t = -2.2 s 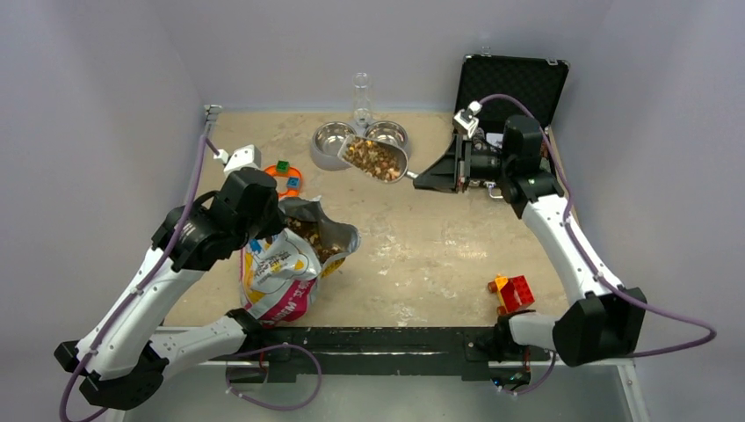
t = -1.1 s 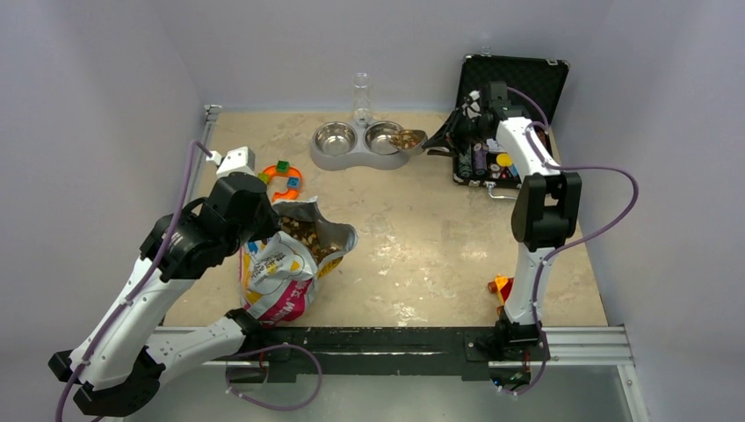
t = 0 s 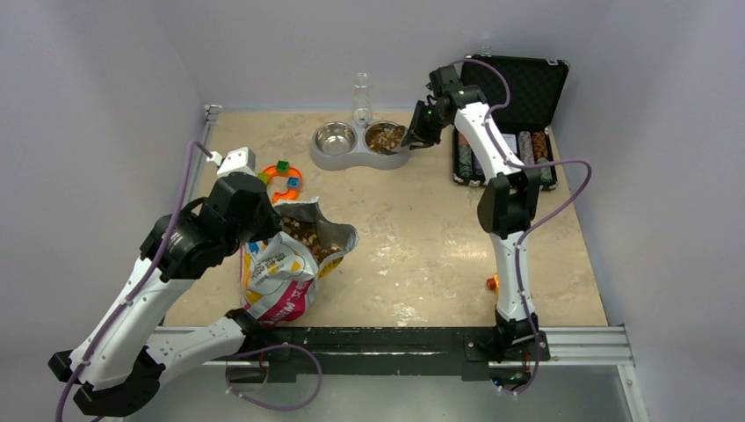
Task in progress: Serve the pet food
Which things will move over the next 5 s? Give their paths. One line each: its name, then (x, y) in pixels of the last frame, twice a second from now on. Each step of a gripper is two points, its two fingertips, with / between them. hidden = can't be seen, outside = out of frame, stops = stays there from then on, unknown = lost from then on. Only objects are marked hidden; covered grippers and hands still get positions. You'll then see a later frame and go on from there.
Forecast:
metal scoop: (396, 140) (396, 140) (394, 139) (392, 137) (391, 136) (391, 136) (390, 136) (415, 143) (397, 229) (357, 251) (349, 242)
printed pet food bag: (290, 260) (290, 260) (290, 260) (291, 260) (291, 260) (291, 260) (290, 260) (290, 261) (290, 264) (297, 272) (310, 273)
robot's left gripper: (277, 217)/(277, 217) (277, 217)/(277, 217) (278, 217)/(278, 217) (280, 217)/(280, 217) (280, 217)/(280, 217) (280, 217)/(280, 217) (278, 218)/(278, 218) (281, 220)/(281, 220) (289, 224)/(289, 224) (309, 238)/(309, 238) (338, 236)/(338, 236)
robot's right gripper: (403, 146)/(408, 149) (399, 149)/(405, 150) (400, 148)/(406, 148) (400, 149)/(405, 148) (402, 148)/(407, 147) (401, 145)/(406, 143) (402, 145)/(408, 143) (424, 157)/(430, 157) (426, 249)/(429, 250) (382, 260)/(387, 261) (379, 258)/(386, 256)

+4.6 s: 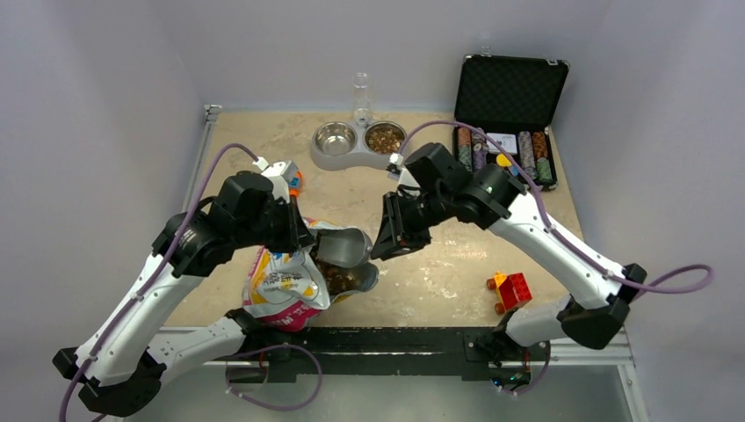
metal scoop: (347, 248) (349, 239) (342, 236) (348, 231) (348, 230) (346, 229) (347, 226) (361, 225) (365, 207) (365, 148) (372, 137)
printed pet food bag: (300, 275) (314, 273) (302, 266) (297, 263) (297, 263) (296, 263) (296, 263) (292, 262) (289, 259) stops
robot's left gripper: (315, 240)/(315, 240) (348, 232)/(348, 232) (333, 216)/(333, 216) (312, 217)/(312, 217) (319, 218)/(319, 218) (313, 218)/(313, 218) (309, 217)/(309, 217) (296, 215)/(296, 215) (275, 212)/(275, 212) (273, 211)/(273, 211) (262, 218)/(262, 218)
robot's right gripper: (375, 255)/(381, 255) (376, 260)/(382, 257) (353, 248)/(358, 247) (387, 233)/(391, 234) (366, 242)/(370, 244) (366, 239)/(368, 242) (380, 231)/(382, 234) (399, 232)/(400, 235) (405, 217)/(406, 219) (398, 153)/(399, 158) (388, 140)/(390, 145)

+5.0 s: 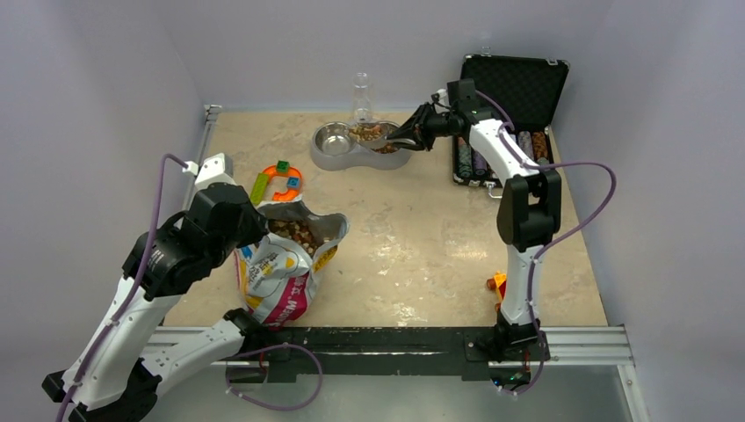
metal scoop: (372, 136) (355, 139) (344, 139) (342, 138) (340, 138) (338, 139) stops
robot's left gripper: (262, 218)/(262, 218) (263, 218)/(263, 218) (262, 222)/(262, 222) (262, 226)/(262, 226) (263, 229)/(263, 229) (264, 230)/(264, 230) (263, 234)/(263, 234) (262, 236)/(262, 236) stops
robot's right gripper: (388, 140)/(390, 145) (366, 143)/(370, 148) (355, 146)/(360, 149) (352, 150)/(357, 151) (350, 152)/(355, 152) (353, 151)/(358, 149) (353, 150)/(358, 147) (352, 148)/(357, 144) (358, 145)/(363, 142) (355, 142)/(359, 138) (354, 153)/(358, 149)

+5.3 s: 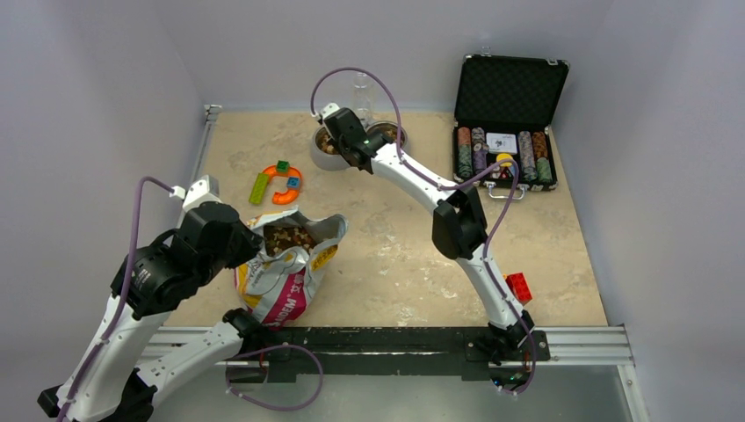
metal scoop: (335, 143) (340, 138) (367, 140) (360, 232) (324, 231) (310, 236) (312, 241) (323, 242) (315, 240) (295, 239) (305, 240)
robot's left gripper: (260, 238)/(260, 238) (265, 236)/(265, 236) (287, 229)/(287, 229) (306, 224)/(306, 224) (304, 226)/(304, 226) (295, 233)/(295, 233) (288, 233)/(288, 233) (288, 233)/(288, 233) (282, 234)/(282, 234) (286, 237)/(286, 237) (275, 240)/(275, 240)
robot's right gripper: (355, 152)/(360, 148) (355, 141)/(360, 137) (390, 162)/(397, 159) (399, 244)/(403, 241) (346, 232)/(351, 228) (324, 263)/(328, 258) (355, 249)/(359, 247) (350, 253)/(353, 254) (366, 242)/(370, 243) (309, 261)/(314, 258) (343, 246)/(346, 247)

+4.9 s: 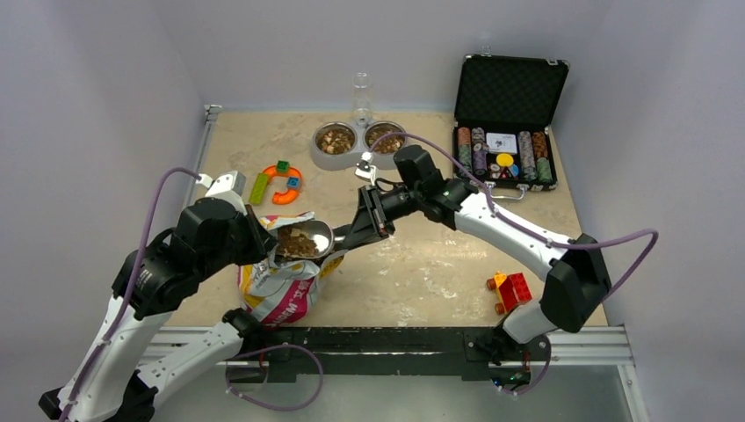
robot's right gripper: (344, 247)/(346, 248) (341, 248)/(343, 250) (338, 249)/(339, 251) (353, 247)/(353, 249) (360, 246)/(362, 248) (328, 244)/(333, 241) (316, 265)/(320, 262) (343, 248)/(345, 249) (340, 248)/(341, 251) (350, 244)/(351, 247) (349, 244)/(350, 247)

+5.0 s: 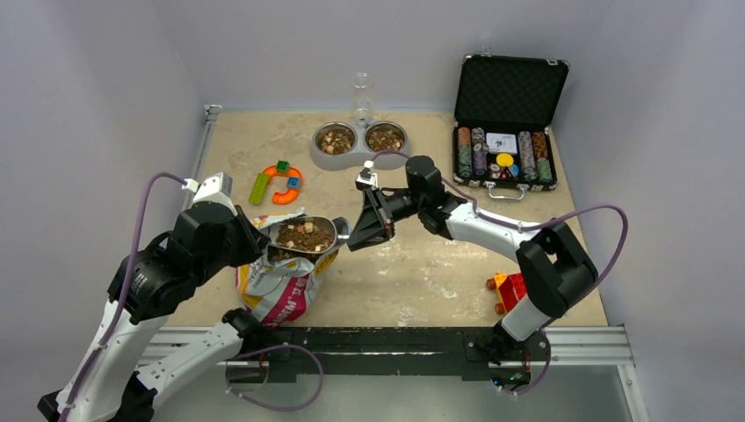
metal scoop: (306, 235) (338, 231) (365, 188) (390, 144) (401, 133) (396, 138) stops
robot's left gripper: (267, 238)/(267, 238) (265, 236)/(265, 236) (265, 236)/(265, 236) (271, 236)/(271, 236) (278, 223)/(278, 223) (279, 221)/(279, 221) stops
robot's right gripper: (349, 244)/(350, 247) (382, 248)/(382, 250) (410, 182)/(411, 185) (407, 149)/(410, 153) (413, 146)/(417, 150) (405, 149)/(409, 152) (399, 153)/(404, 154) (400, 153)/(406, 153) stops

